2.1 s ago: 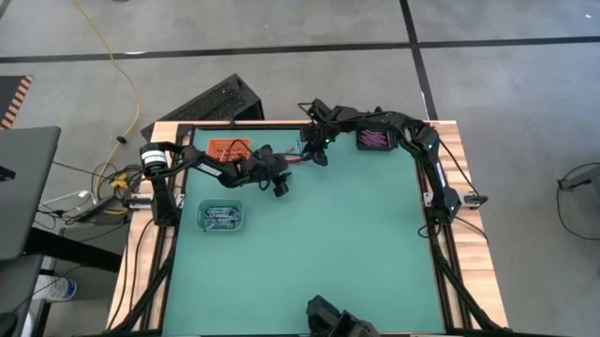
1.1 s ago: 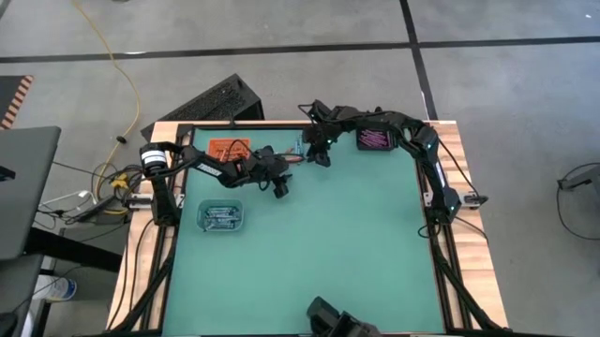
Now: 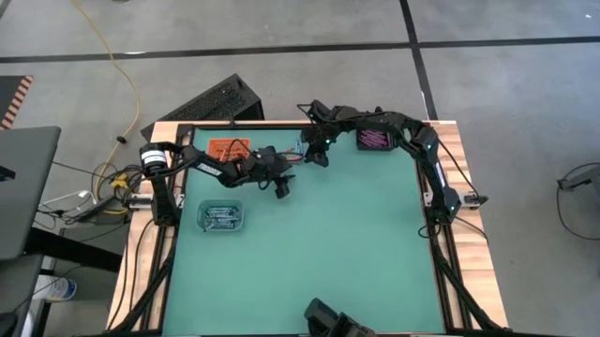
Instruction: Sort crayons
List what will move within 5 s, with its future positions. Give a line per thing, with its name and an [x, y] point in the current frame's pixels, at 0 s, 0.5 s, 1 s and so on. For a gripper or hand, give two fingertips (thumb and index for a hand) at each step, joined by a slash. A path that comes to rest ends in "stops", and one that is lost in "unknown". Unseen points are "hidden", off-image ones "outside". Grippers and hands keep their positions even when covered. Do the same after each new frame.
robot's right gripper: [305, 162]/[305, 158] [306, 163]/[306, 159] [311, 166]/[310, 162] [311, 162]/[310, 156] [306, 164]/[306, 159] [304, 167]/[305, 161] [307, 168]/[308, 162] [309, 166]/[310, 160] [304, 167]/[305, 161] [316, 169]/[317, 164] [319, 178]/[319, 172]

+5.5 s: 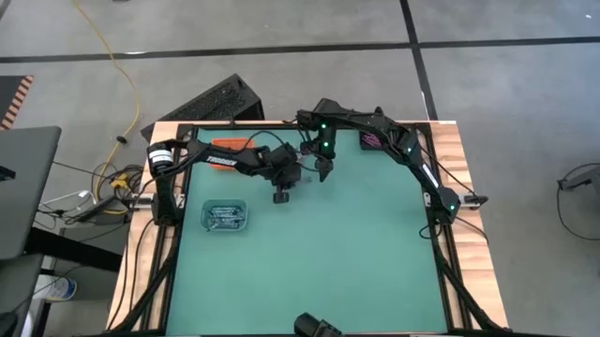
pink crayon: hidden hidden [298, 148] [292, 131] [291, 132] [290, 133] [291, 135] [296, 141] [321, 144] [370, 138] [379, 139]
robot's left gripper: [291, 180]/[291, 184] [291, 181]/[291, 181] [292, 150]/[292, 150] [291, 132]/[291, 132] [291, 131]/[291, 131] [291, 132]/[291, 132] [291, 136]/[291, 136] [291, 136]/[292, 136] [290, 136]/[291, 148] [289, 184]/[288, 196] [288, 197]/[287, 209]
robot's right gripper: [324, 181]/[324, 175] [325, 179]/[326, 172] [324, 137]/[324, 126] [313, 149]/[305, 134] [304, 138]/[297, 119] [296, 147]/[287, 127] [295, 151]/[291, 142] [293, 146]/[293, 145] [312, 138]/[311, 138] [346, 129]/[346, 128] [365, 130]/[365, 130]

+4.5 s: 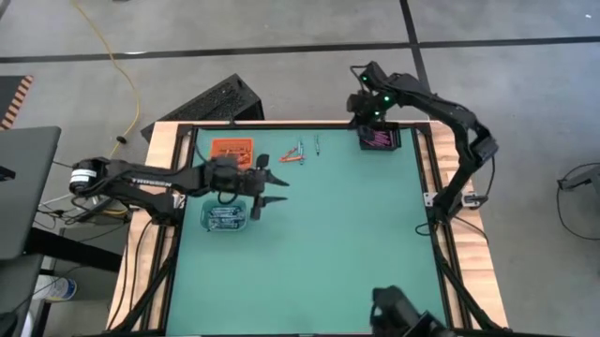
robot's left gripper: [289, 184]/[288, 196] [288, 197]/[287, 209] [294, 201]/[293, 213] [296, 193]/[296, 204] [293, 160]/[294, 171] [295, 153]/[296, 163] [294, 151]/[294, 160] [294, 155]/[295, 163] [295, 156]/[295, 162] stops
robot's right gripper: [346, 129]/[346, 128] [365, 130]/[365, 130] [370, 132]/[371, 132] [369, 135]/[372, 129] [349, 144]/[351, 137] [348, 188]/[347, 180] [348, 207]/[348, 199] [348, 214]/[347, 207] stops

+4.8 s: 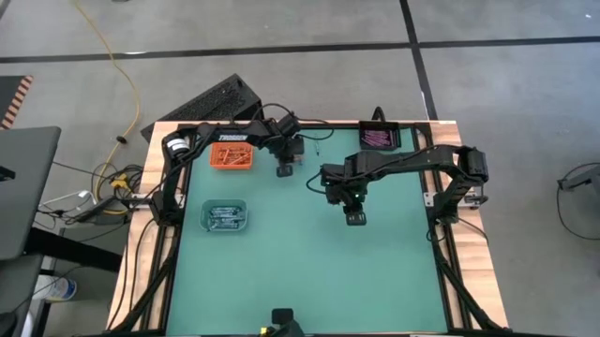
robot's left gripper: [293, 159]/[293, 160] [293, 161]/[293, 162] [297, 162]/[297, 163] [293, 156]/[293, 157] [266, 143]/[266, 143] [237, 139]/[237, 139] [230, 143]/[230, 144] [230, 145]/[230, 146] stops

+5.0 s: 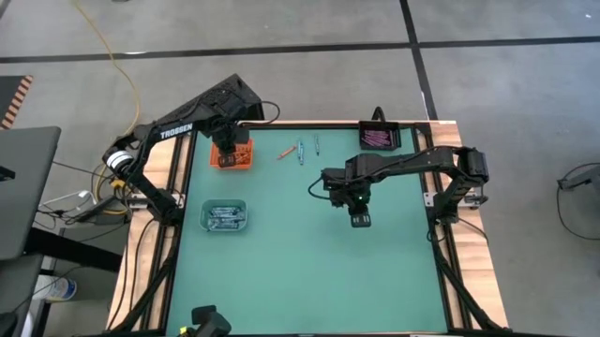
blue crayon: [317, 145] [317, 145] [317, 145] [317, 145] [317, 145] [317, 145] [317, 145] [317, 145] [317, 145] [311, 152] [303, 160]
robot's left gripper: [232, 149]/[232, 150] [230, 146]/[231, 150] [239, 139]/[240, 144] [262, 157]/[263, 162] [283, 179]/[284, 184] [293, 199]/[293, 205] [293, 214]/[293, 220] [294, 219]/[294, 225] stops
robot's right gripper: [356, 217]/[355, 210] [356, 217]/[355, 210] [355, 216]/[354, 208] [345, 203]/[345, 196] [337, 179]/[337, 172] [326, 159]/[328, 153] [322, 142]/[326, 137] [322, 138]/[326, 134] [315, 139]/[319, 134] [318, 148]/[322, 143] [315, 162]/[314, 156]

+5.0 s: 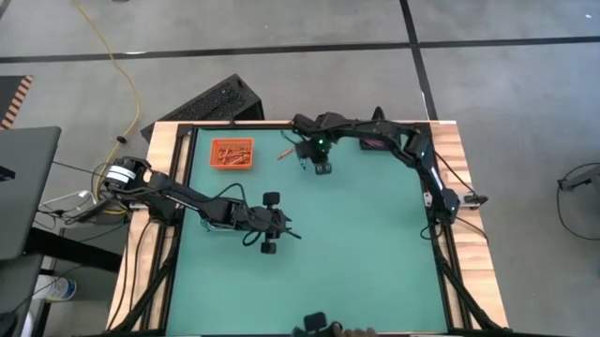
orange crayon: [287, 153] [287, 153] [287, 153] [287, 153] [287, 153] [287, 153] [287, 153] hidden [286, 152] [284, 152] [274, 153]
human hand: [332, 335]/[337, 328] [322, 335]/[322, 328] [312, 335]/[308, 330] [311, 335]/[307, 331] [317, 335]/[313, 330] outside outside outside outside outside outside
robot's left gripper: [292, 221]/[291, 227] [291, 220]/[291, 226] [291, 218]/[291, 224] [292, 218]/[292, 224] [292, 218]/[292, 224] [289, 177]/[291, 182] [285, 148]/[288, 153] [285, 147]/[288, 152] [283, 151]/[284, 152] [282, 149]/[282, 149] [264, 141]/[264, 141]
robot's right gripper: [315, 162]/[314, 156] [311, 162]/[307, 158] [307, 164]/[302, 160] [306, 167]/[301, 163] [310, 168]/[305, 164] [333, 171]/[331, 166] [351, 196]/[350, 192] stops

